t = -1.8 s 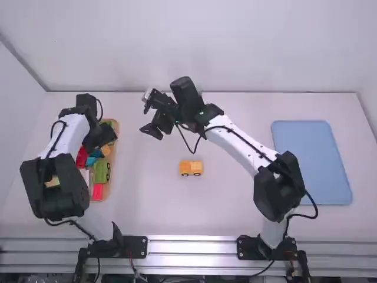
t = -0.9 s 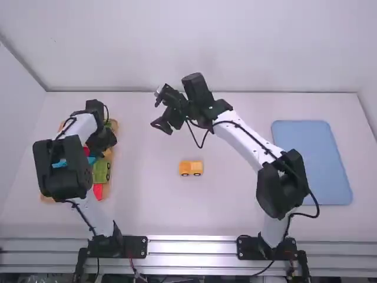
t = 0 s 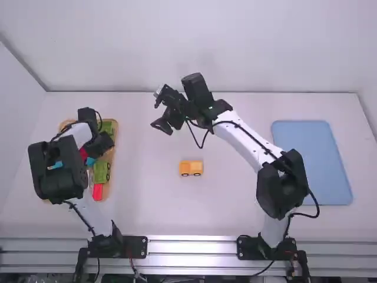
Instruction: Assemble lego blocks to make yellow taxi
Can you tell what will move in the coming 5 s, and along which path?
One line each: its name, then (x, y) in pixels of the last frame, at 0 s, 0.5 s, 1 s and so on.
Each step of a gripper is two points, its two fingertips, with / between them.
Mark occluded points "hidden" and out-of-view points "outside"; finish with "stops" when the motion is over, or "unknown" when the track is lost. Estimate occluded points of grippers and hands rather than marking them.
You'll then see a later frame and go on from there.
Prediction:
small square yellow block: hidden (104, 152) (104, 152) (104, 152) hidden hidden hidden hidden hidden (165, 122) (164, 120)
robot's left gripper: (101, 153)/(110, 147) (101, 156)/(110, 150) (100, 150)/(111, 145) (99, 152)/(109, 149) (100, 153)/(110, 151) (102, 156)/(111, 154) (103, 155)/(110, 153) (132, 122)/(138, 124) (161, 121)/(164, 127) (167, 123)/(170, 129) (163, 116)/(173, 135)
robot's right gripper: (152, 124)/(163, 103) (152, 124)/(163, 103) (152, 124)/(163, 103) (154, 125)/(164, 104) (155, 123)/(166, 102) (155, 123)/(167, 102) (156, 123)/(167, 102) (161, 119)/(167, 98) (169, 128)/(164, 107) (166, 126)/(162, 116) (165, 123)/(163, 118)

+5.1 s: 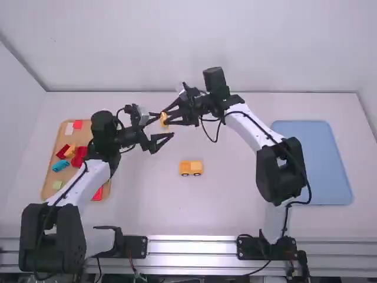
small square yellow block: (164, 120) hidden hidden (164, 167) stops
robot's left gripper: (161, 116)/(172, 133) (138, 137)/(158, 138) (86, 130)/(116, 125) (74, 146)/(104, 137) (76, 145)/(106, 136) (69, 153)/(98, 139) (127, 137)/(150, 150) (166, 153)/(169, 174) (170, 161)/(169, 175) (170, 165)/(169, 180) (167, 156)/(167, 175)
robot's right gripper: (164, 119)/(163, 114) (183, 125)/(188, 120) (168, 149)/(170, 144) (160, 167)/(161, 162) (159, 176)/(162, 156) (160, 160)/(167, 140) (171, 135)/(186, 114) (195, 158)/(203, 137) stops

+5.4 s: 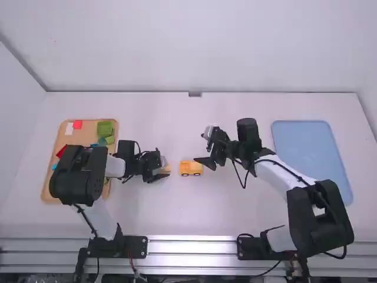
small square yellow block: (166, 168) (167, 168) (171, 167) (176, 166) (181, 166) (183, 166) stops
robot's left gripper: (166, 160)/(169, 174) (167, 164)/(168, 171) (172, 158)/(173, 165) (183, 162)/(183, 169) (186, 162)/(186, 169) (185, 163)/(186, 170) stops
robot's right gripper: (194, 158)/(201, 136) (195, 157)/(203, 135) (198, 166)/(202, 143) (193, 176)/(193, 154) (192, 178)/(193, 156) (191, 176)/(191, 162) (190, 175)/(190, 163) stops

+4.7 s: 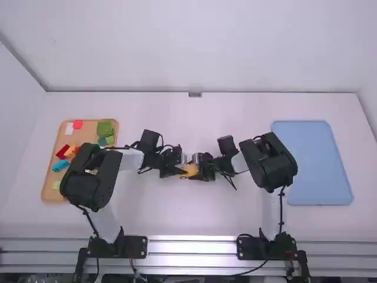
yellow toy taxi body: (189, 171) (188, 172) (188, 172) (189, 172) (190, 171) (192, 168) (193, 166) stops
small square yellow block: (185, 169) (183, 169) (182, 170) (183, 170) (184, 169) (186, 166) (187, 163) stops
robot's left gripper: (186, 165)/(186, 172) (187, 161)/(187, 174) (188, 157)/(188, 159) (185, 168)/(185, 168) (185, 166)/(185, 166) (160, 118)/(176, 133) (124, 118)/(150, 119) (92, 139)/(118, 126) (37, 166)/(54, 140) (29, 170)/(42, 144) (41, 139)/(63, 120)
robot's right gripper: (188, 177)/(188, 165) (188, 177)/(187, 165) (188, 177)/(187, 165) (188, 177)/(188, 165) (188, 177)/(188, 165) (192, 173)/(194, 153) (201, 158)/(207, 135) (174, 133)/(179, 107) (151, 137)/(151, 109) (137, 136)/(136, 107) (135, 137)/(135, 108)

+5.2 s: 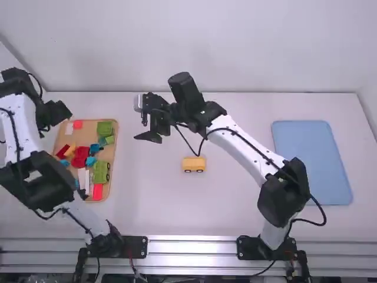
robot's left gripper: (43, 135)/(67, 120) (54, 147)/(76, 143) (66, 149)/(73, 151) (64, 150)/(71, 153) (69, 154)/(73, 156) (63, 150)/(71, 152) (66, 151)/(73, 153) (69, 152)/(75, 153) (69, 151)/(73, 152) (70, 152)/(74, 153) (68, 150)/(71, 150)
robot's right gripper: (136, 136)/(136, 107) (139, 133)/(141, 105) (141, 129)/(145, 102) (142, 127)/(146, 100) (141, 126)/(146, 99) stops

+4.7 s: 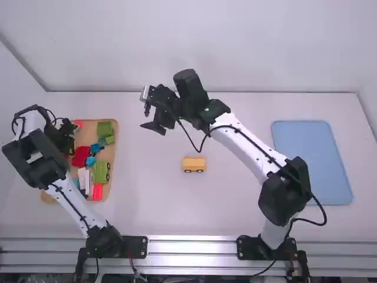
yellow taxi roof block: (70, 152) (68, 149) hidden hidden hidden hidden hidden (138, 103) (158, 107) (167, 105) (172, 104)
robot's left gripper: (70, 153)/(74, 154) (67, 149)/(71, 149) (65, 148)/(74, 148) (69, 149)/(75, 149) (67, 151)/(72, 151) (66, 129)/(70, 128) (80, 105)/(85, 105) (145, 113)/(149, 116) (158, 112)/(162, 115) (173, 112)/(177, 115) (171, 110)/(175, 112)
robot's right gripper: (142, 124)/(148, 97) (143, 124)/(149, 97) (144, 122)/(151, 95) (144, 122)/(150, 95) (147, 118)/(154, 92) (151, 112)/(160, 87) (155, 107)/(166, 84) (161, 108)/(171, 91) (157, 115)/(164, 99) (162, 112)/(169, 100) (166, 109)/(171, 101)

